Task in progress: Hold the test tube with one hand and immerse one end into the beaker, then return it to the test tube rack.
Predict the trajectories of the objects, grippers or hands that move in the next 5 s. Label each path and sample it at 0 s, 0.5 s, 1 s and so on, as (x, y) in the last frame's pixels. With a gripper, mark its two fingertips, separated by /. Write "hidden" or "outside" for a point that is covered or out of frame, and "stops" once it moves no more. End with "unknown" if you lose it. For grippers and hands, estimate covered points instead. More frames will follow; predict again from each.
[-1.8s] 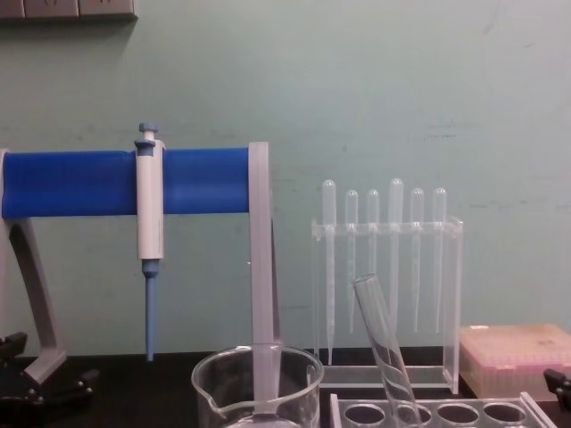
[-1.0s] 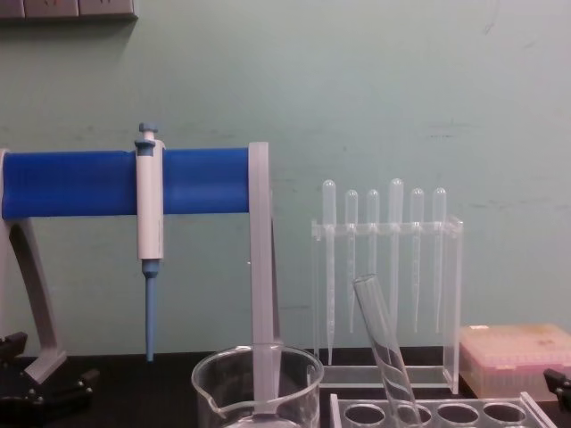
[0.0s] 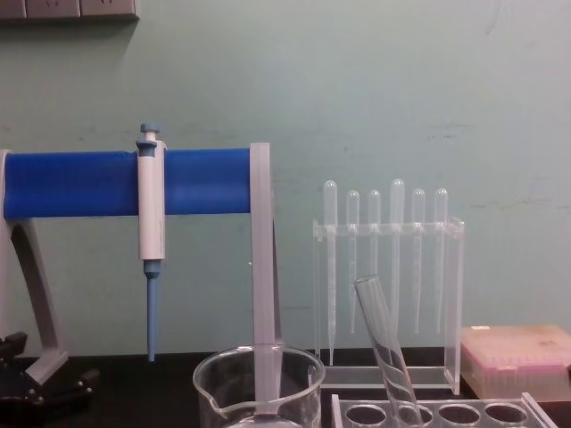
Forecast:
glass test tube: (401, 399) (401, 399) (401, 399) (401, 399) (407, 363) (417, 289) (423, 242) stops
robot's right gripper: outside (428, 385)/(482, 333) (346, 384)/(397, 330) (356, 383)/(387, 348) (377, 356)/(390, 344) (404, 208)/(419, 202) stops

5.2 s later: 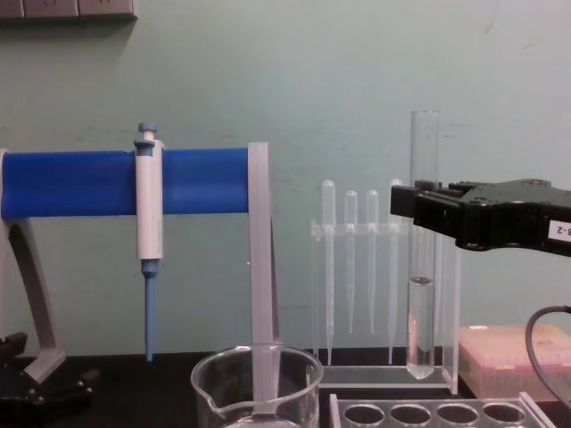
glass test tube: (423, 244) (423, 244) (423, 244) (423, 244) (423, 244) (421, 238) (312, 216) (254, 315) (266, 383) stops
robot's right gripper: (404, 210)/(419, 205) (404, 210)/(419, 204) (404, 210)/(419, 204) (404, 210)/(419, 204) (404, 210)/(419, 204) (404, 209)/(419, 204) (294, 168)/(310, 164) (237, 281)/(253, 274) (249, 347)/(265, 338) (249, 343)/(264, 335) (249, 342)/(265, 334)

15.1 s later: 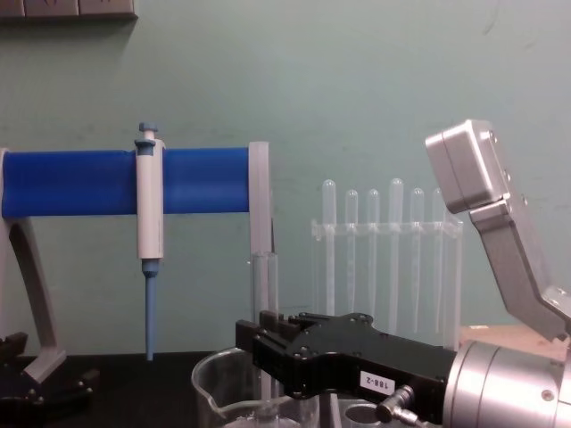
glass test tube: (266, 378) (266, 378) (266, 378) (266, 378) (280, 289) (321, 184) (405, 258) (409, 326) (404, 366) (402, 387) (403, 393)
robot's right gripper: (249, 341)/(265, 333) (249, 342)/(265, 333) (249, 341)/(265, 333) (249, 341)/(265, 333) (255, 288)/(270, 281) (305, 120)/(321, 118) (389, 231)/(404, 227) (390, 295)/(404, 288) (382, 338)/(396, 329) (372, 365)/(405, 341) (511, 391)/(569, 350)

